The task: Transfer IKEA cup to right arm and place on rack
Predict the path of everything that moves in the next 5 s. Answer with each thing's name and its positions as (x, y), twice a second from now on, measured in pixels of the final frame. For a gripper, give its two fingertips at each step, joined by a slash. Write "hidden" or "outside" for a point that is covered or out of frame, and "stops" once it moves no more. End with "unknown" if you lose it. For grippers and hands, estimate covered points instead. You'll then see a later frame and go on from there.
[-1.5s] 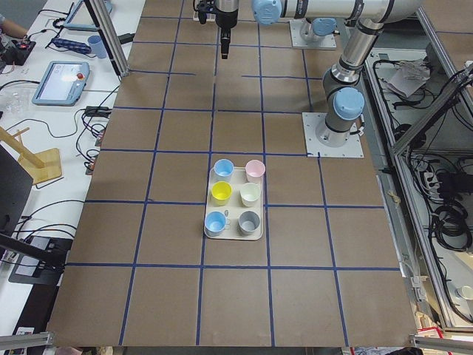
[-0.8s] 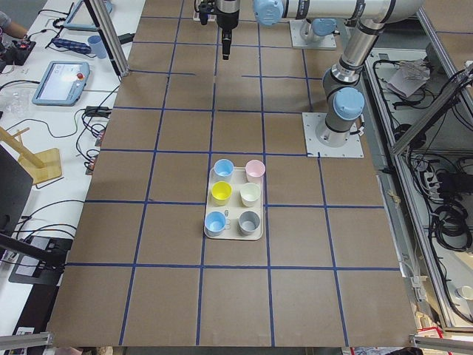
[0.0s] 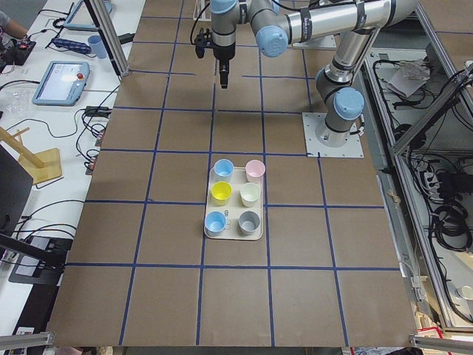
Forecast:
light blue cup: (224, 171) (224, 171) (224, 171) (224, 171) (224, 171) (224, 171) (224, 171) (225, 158) (227, 145) hidden hidden
robot's left gripper: (225, 88)/(225, 71) (215, 129)/(221, 111) (208, 159)/(222, 144) (207, 169)/(224, 157) (208, 175)/(225, 162) (208, 179)/(224, 167) (214, 177)/(220, 172) (218, 172)/(218, 172) (221, 151)/(221, 151) (225, 98)/(225, 97) (233, 40)/(233, 39)
robot's right gripper: outside outside (243, 0)/outside (244, 1)/outside (244, 1)/outside (245, 0)/outside (248, 1)/outside (247, 1)/outside outside outside outside

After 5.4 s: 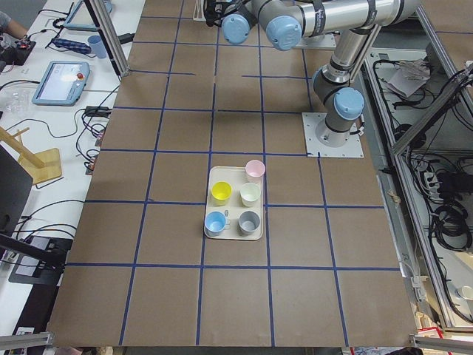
robot's left gripper: (235, 4)/(235, 3) outside outside outside outside outside outside outside outside (243, 13)/outside (239, 44)/(236, 21)

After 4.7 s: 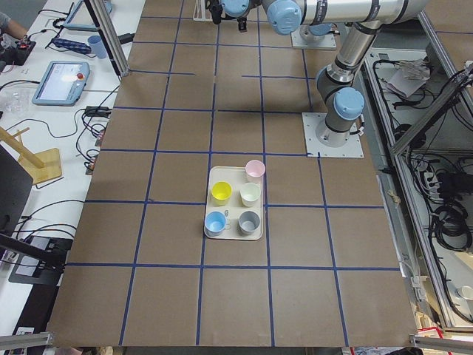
robot's left gripper: (243, 25)/outside (233, 54)/(231, 34) (225, 59)/(224, 43) (226, 57)/(223, 42) (226, 56)/(223, 41) (222, 53)/(220, 38) (221, 52)/(219, 37) (221, 52)/(219, 37) stops
robot's right gripper: outside outside outside outside/(238, 4) outside outside outside outside outside outside outside

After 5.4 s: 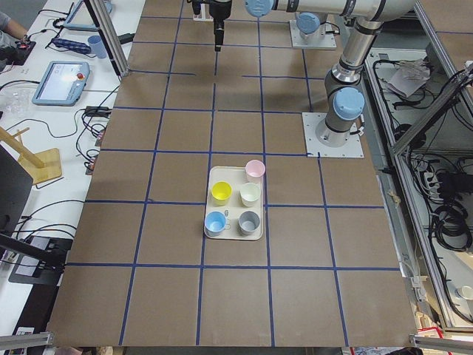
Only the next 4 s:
robot's right gripper: outside outside outside (216, 0)/outside outside outside outside outside outside

